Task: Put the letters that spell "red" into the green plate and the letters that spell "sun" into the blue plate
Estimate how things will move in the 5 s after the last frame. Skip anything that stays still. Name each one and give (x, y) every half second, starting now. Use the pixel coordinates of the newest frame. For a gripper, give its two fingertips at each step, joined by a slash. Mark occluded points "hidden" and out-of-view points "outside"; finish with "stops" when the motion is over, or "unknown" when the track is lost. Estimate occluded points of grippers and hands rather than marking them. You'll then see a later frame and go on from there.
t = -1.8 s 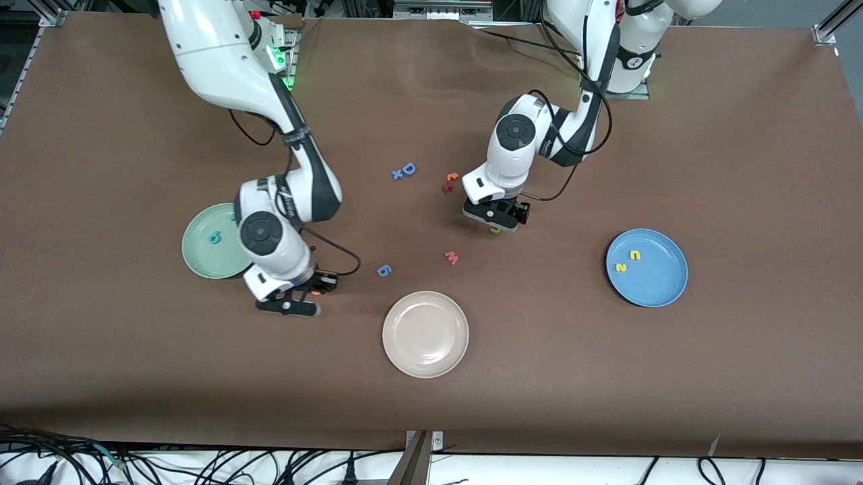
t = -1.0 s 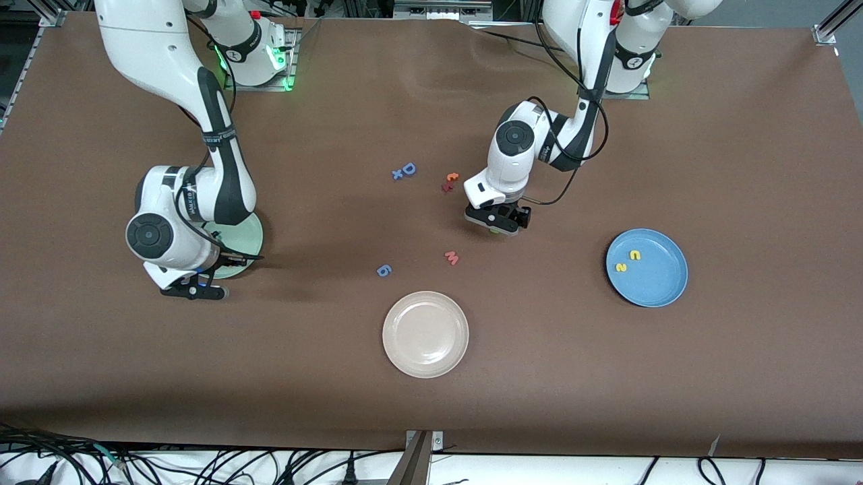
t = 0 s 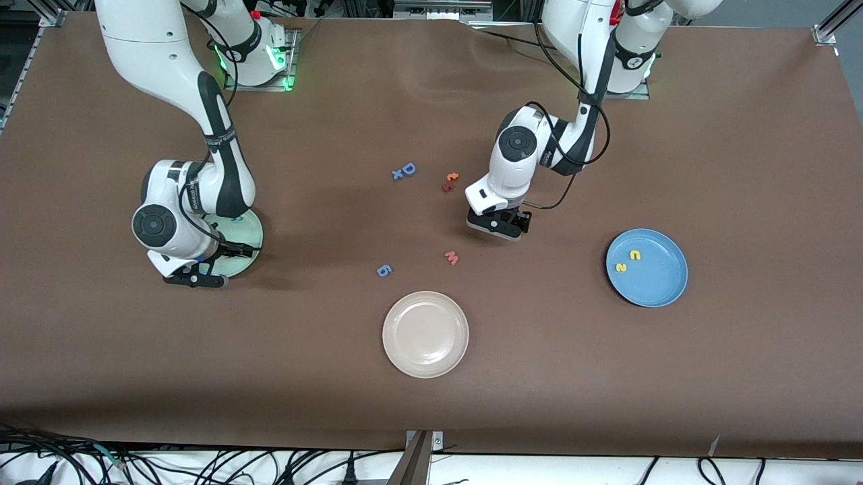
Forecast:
robot's left gripper: (481, 222)/(512, 233) (483, 226)/(503, 233) (484, 227)/(501, 233) (486, 229)/(501, 234) (490, 231)/(499, 234) (508, 244)/(518, 246) (563, 245)/(574, 247) (614, 250)/(625, 252) (647, 256)/(660, 259) (642, 265)/(676, 273) (667, 264)/(711, 272)
robot's right gripper: (211, 251)/(245, 254) (198, 251)/(236, 254) (157, 233)/(201, 236) (137, 235)/(183, 240) (105, 231)/(152, 237) (108, 226)/(156, 232) (113, 231)/(160, 238) stops

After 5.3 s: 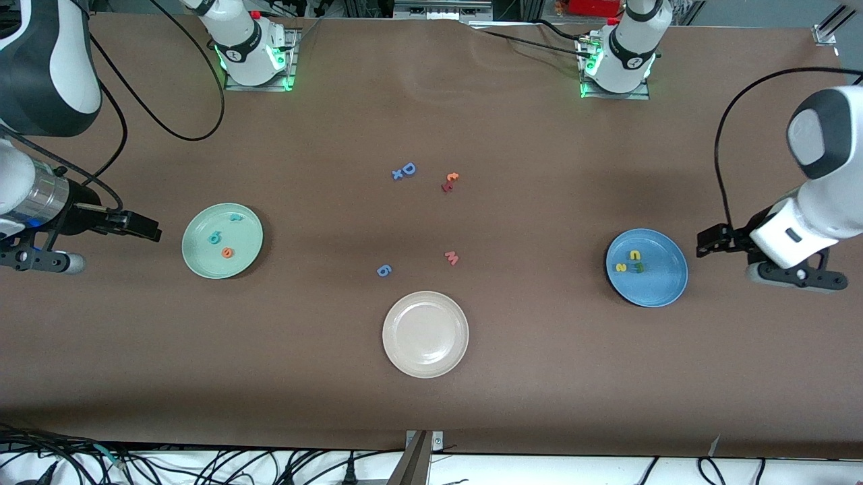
robot's left gripper: (699, 252)/(746, 260) (713, 223)/(765, 230) (732, 211)/(786, 216) (726, 197)/(780, 203) (725, 195)/(779, 199) (729, 189)/(782, 191) stops
robot's right gripper: (111, 231)/(158, 237) (109, 230)/(156, 236) (105, 228)/(153, 234) (103, 230)/(150, 237) (89, 242)/(135, 251) (98, 254)/(143, 262) (107, 262)/(151, 270) stops

